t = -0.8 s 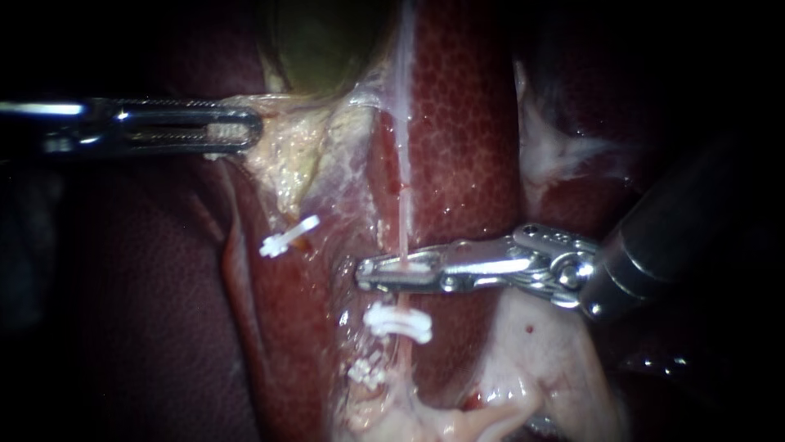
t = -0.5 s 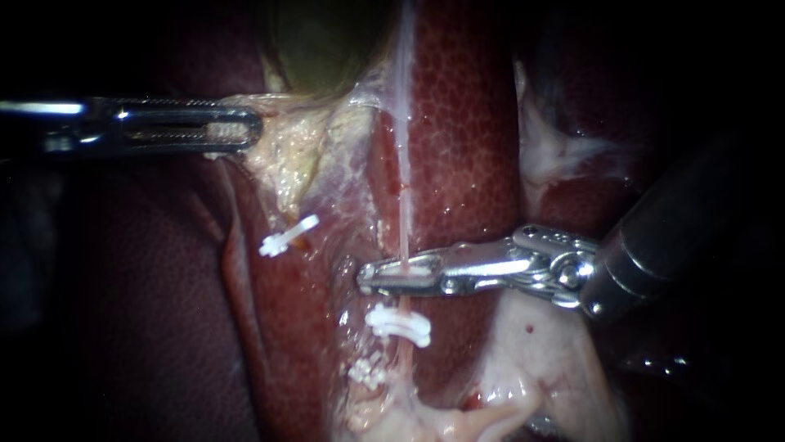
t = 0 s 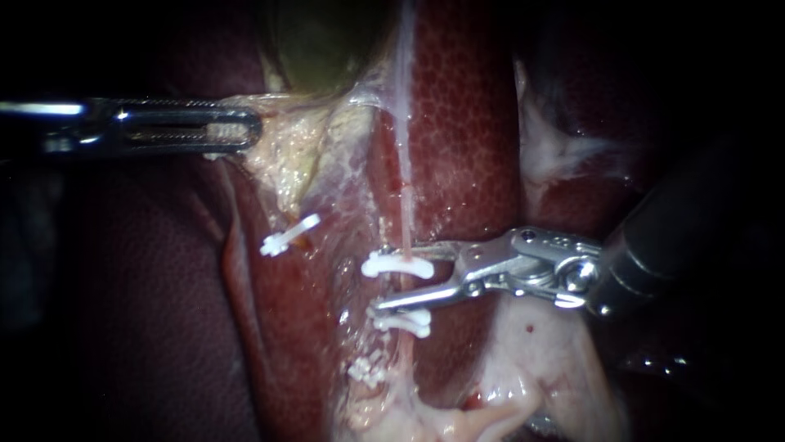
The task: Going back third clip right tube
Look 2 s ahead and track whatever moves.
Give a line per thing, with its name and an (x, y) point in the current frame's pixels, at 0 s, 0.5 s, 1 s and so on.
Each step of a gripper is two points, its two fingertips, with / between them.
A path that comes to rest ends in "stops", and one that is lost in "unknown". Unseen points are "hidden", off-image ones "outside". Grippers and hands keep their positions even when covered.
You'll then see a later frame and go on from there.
white surgical clip: (288, 236) (288, 236) (293, 239) (324, 245) (353, 250)
green gallbladder with pale neck tissue: (314, 91) (314, 91) (316, 93) (326, 96) (335, 98)
left gripper: (261, 122)/(259, 134) (260, 122)/(258, 134) (267, 124)/(264, 136) (298, 142)/(295, 155) (328, 161)/(324, 173)
right gripper: (372, 255)/(373, 308) (427, 236)/(426, 297) (469, 215)/(472, 289) (477, 211)/(481, 287) (477, 211)/(481, 287)

